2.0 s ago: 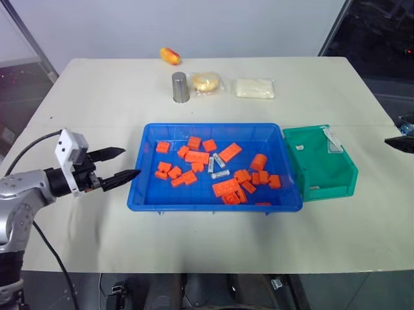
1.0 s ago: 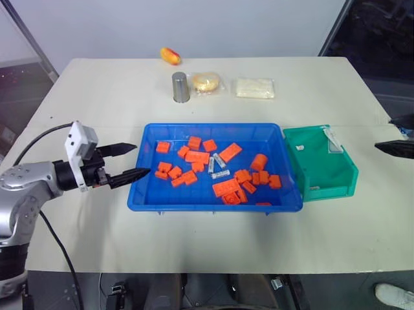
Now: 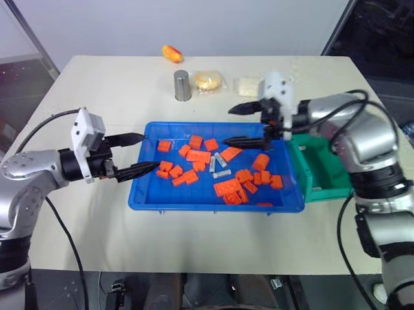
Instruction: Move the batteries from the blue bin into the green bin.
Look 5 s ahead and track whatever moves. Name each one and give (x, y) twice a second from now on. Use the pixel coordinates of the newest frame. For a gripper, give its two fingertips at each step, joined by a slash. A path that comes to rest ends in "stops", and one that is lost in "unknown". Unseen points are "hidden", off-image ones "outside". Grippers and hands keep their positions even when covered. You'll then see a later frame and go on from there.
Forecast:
white battery: (211, 165) (211, 165) (211, 165) (211, 165) (211, 164) (240, 137) (288, 112) (302, 145) (310, 164) (314, 166) hidden
left gripper: (147, 136)/(160, 163) (149, 143)/(164, 169) (149, 143)/(166, 168) (150, 140)/(168, 165) (149, 139)/(168, 163) (157, 135)/(173, 161) (169, 129)/(181, 157) (173, 129)/(184, 156) (173, 129)/(183, 154) (163, 133)/(177, 160) (166, 140)/(178, 170)
right gripper: (228, 112)/(223, 141) (206, 149)/(204, 176) (205, 150)/(203, 175) (206, 152)/(202, 176) (206, 155)/(204, 174) (234, 129)/(231, 148) (287, 97)/(279, 119) (319, 111)/(305, 135) (322, 96)/(302, 123) (238, 134)/(228, 159) (230, 156)/(223, 180)

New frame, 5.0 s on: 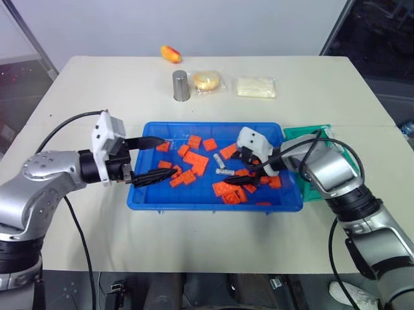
white battery: (225, 172) (225, 172) (225, 172) (229, 164) (235, 152) (241, 140) (277, 130) (300, 152) hidden hidden hidden
long orange brick: (226, 187) (223, 185) (221, 183) (215, 184) (208, 188) (201, 192) stops
narrow orange brick: (249, 187) (249, 186) (248, 186) (250, 188) (252, 190) (255, 193) stops
left gripper: (166, 140)/(178, 170) (167, 139)/(179, 168) (166, 138)/(180, 166) (166, 137)/(181, 165) (167, 135)/(181, 164) (167, 134)/(182, 163) (176, 129)/(187, 157) (184, 126)/(192, 154) (161, 127)/(175, 152) (153, 128)/(171, 152) (153, 129)/(171, 153)
right gripper: (230, 156)/(223, 180) (231, 155)/(222, 176) (231, 152)/(220, 171) (235, 151)/(226, 167) (240, 144)/(234, 156) (246, 137)/(242, 144) (290, 121)/(281, 133) (330, 132)/(310, 152) (262, 140)/(242, 155) (235, 152)/(218, 169) (225, 156)/(211, 171)

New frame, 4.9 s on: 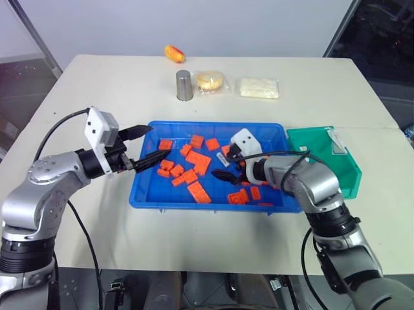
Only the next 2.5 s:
white battery: (224, 160) (216, 164) (286, 120) (304, 142) (321, 164) (332, 178)
left gripper: (153, 127)/(171, 151) (155, 136)/(171, 162) (195, 118)/(204, 147) (169, 104)/(184, 130) (144, 89)/(164, 114) (103, 85)/(130, 104)
right gripper: (226, 155)/(211, 172) (217, 160)/(212, 166) (287, 116)/(281, 123) (319, 114)/(311, 119) (351, 112)/(341, 115) (381, 114)/(371, 116)

